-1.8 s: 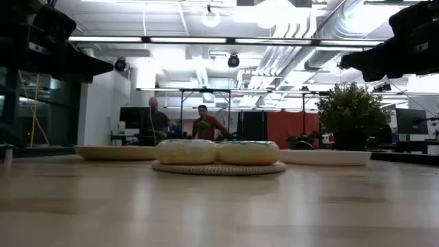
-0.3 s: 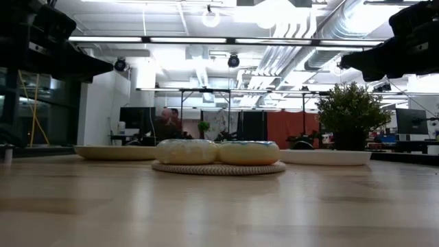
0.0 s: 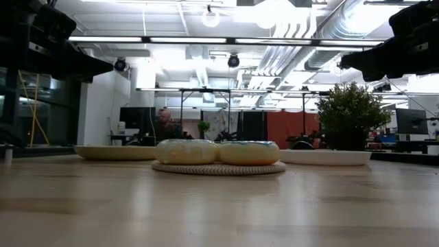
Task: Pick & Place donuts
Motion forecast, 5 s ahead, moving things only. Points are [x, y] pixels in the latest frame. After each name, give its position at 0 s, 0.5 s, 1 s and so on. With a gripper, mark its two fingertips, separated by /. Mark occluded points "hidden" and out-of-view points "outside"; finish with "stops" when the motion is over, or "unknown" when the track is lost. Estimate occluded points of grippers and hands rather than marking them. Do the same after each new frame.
robot's left gripper: [112, 69]/[112, 69] [112, 69]/[112, 69] [110, 66]/[110, 66] [110, 63]/[110, 63] [124, 22]/[123, 21] [158, 30]/[156, 21] [198, 76]/[204, 72] [211, 112]/[209, 110] [210, 131]/[198, 133] [211, 139]/[200, 142] [216, 142]/[217, 142]

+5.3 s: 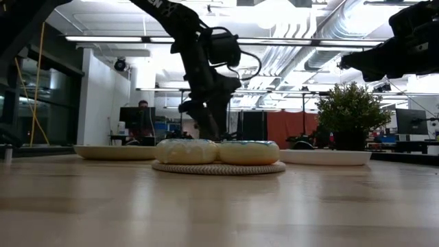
small golden donut: hidden hidden hidden hidden hidden hidden hidden [203, 131] [168, 121] [141, 127] hidden
robot's left gripper: [210, 137]/[223, 133] [209, 143]/[225, 140] [202, 147]/[229, 142] [197, 156]/[225, 153] [199, 162]/[224, 160] [203, 162]/[221, 160] [212, 154]/[226, 151] [199, 132]/[211, 131] [161, 120]/[173, 120] [125, 138]/[138, 138] [114, 148]/[127, 149]

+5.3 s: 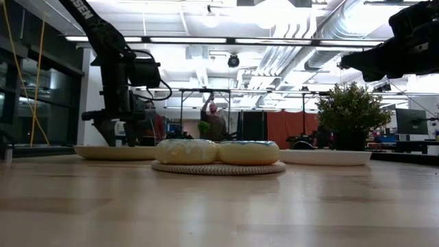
robot's left gripper: [113, 148]/[130, 150] [128, 135]/[149, 135] [179, 110]/[173, 109] [197, 117]/[172, 119] [196, 132]/[165, 136] [198, 142]/[167, 147] [197, 145]/[167, 150] [196, 151]/[166, 156] [200, 152]/[171, 157] [198, 155]/[173, 157] [194, 155]/[178, 157]

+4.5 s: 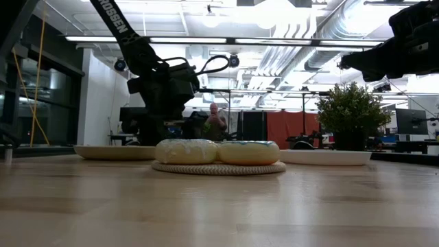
small pale-iced donut: hidden hidden [195, 126] [170, 128] [145, 130] [137, 132] [140, 137] [137, 143] [136, 147] hidden hidden
robot's left gripper: [198, 155]/[173, 157] [194, 155]/[178, 157] [198, 129]/[189, 130] [162, 129]/[163, 125] [137, 131]/[145, 129] [132, 132]/[142, 132] [137, 139]/[147, 139] [135, 142]/[145, 143] [136, 144]/[147, 145] [138, 148]/[151, 149] [144, 138]/[158, 138]

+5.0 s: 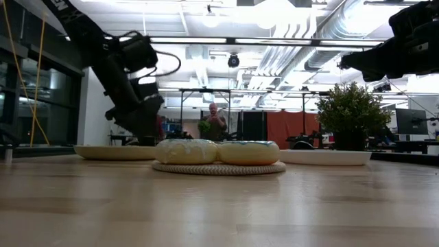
robot's left gripper: [144, 138]/[158, 138] [164, 124]/[157, 122] [167, 116]/[148, 113] [169, 125]/[144, 125] [175, 134]/[148, 135] [177, 140]/[150, 144] [180, 148]/[154, 153] [182, 149]/[156, 153] [189, 152]/[164, 156] [186, 155]/[160, 159] [185, 155]/[159, 159]

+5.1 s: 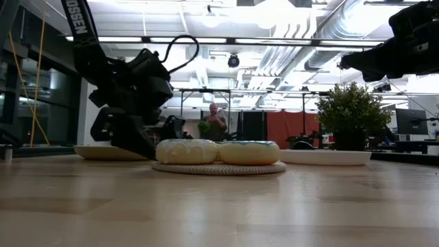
small pink-iced donut: hidden hidden hidden hidden [151, 132] [129, 127] [101, 139] [104, 143] hidden hidden hidden
robot's left gripper: [185, 158]/[160, 162] [189, 160]/[166, 162] [185, 161]/[170, 161] [178, 149]/[165, 149] [158, 138]/[150, 135] [126, 132]/[126, 121] [92, 144]/[101, 140] [97, 145]/[107, 145] [97, 152]/[106, 152] [97, 151]/[107, 152] [99, 148]/[111, 148]

